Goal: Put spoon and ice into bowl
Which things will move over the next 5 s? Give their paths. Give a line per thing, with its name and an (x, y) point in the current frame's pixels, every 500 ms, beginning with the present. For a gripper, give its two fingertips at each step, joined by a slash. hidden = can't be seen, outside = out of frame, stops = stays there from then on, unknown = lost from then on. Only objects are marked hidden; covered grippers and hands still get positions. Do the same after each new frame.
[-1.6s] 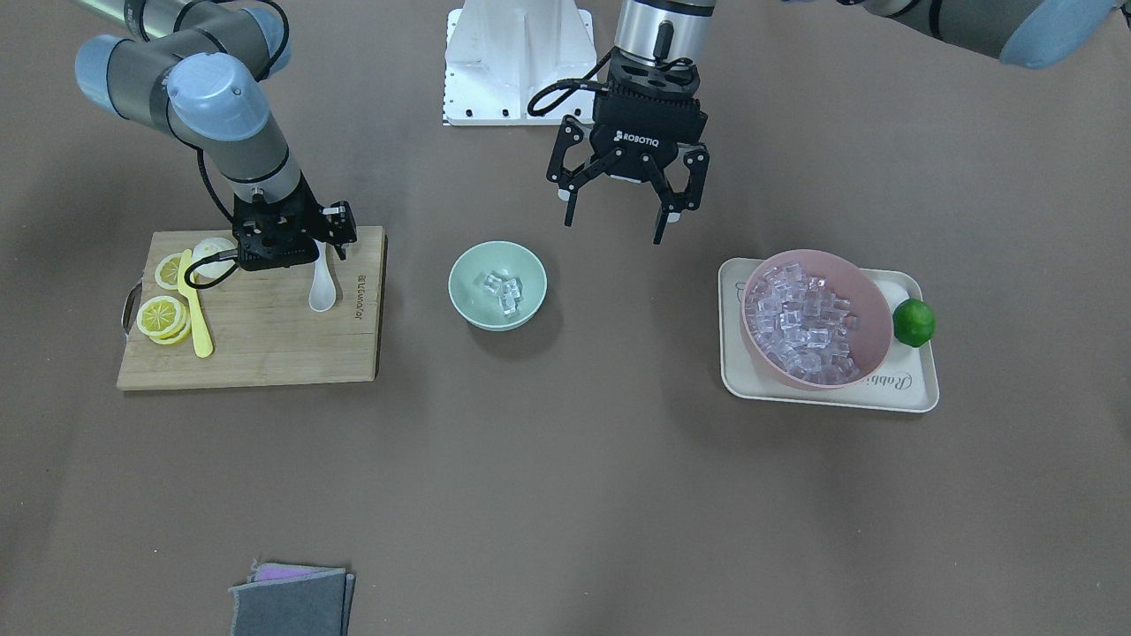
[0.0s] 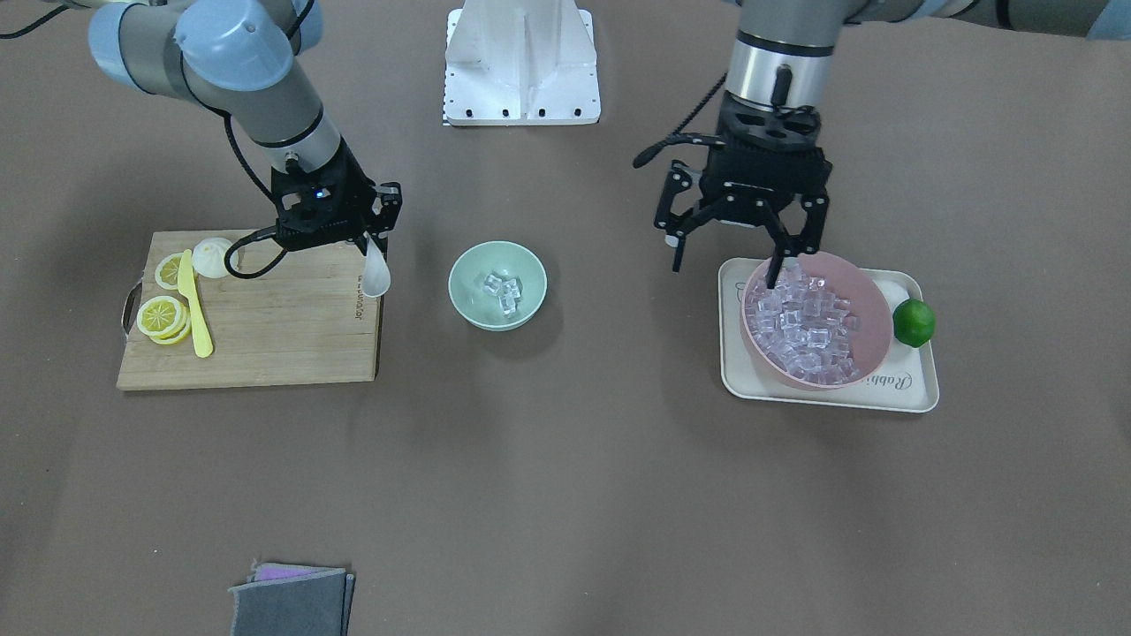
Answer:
white ceramic spoon: (375, 267) (456, 275) (475, 274) (486, 272) (496, 271) stops
robot's left gripper: (764, 285)/(679, 269) (927, 322)/(832, 310) (959, 332)/(862, 321) (967, 346)/(872, 336) (993, 355)/(903, 349) (1127, 305)/(1041, 297) outside/(1116, 223) outside outside outside outside
robot's right gripper: (387, 252)/(375, 255) (468, 259)/(455, 261) (503, 259)/(487, 262) (518, 251)/(452, 264) (276, 286)/(193, 311) (19, 301)/outside outside outside outside outside outside

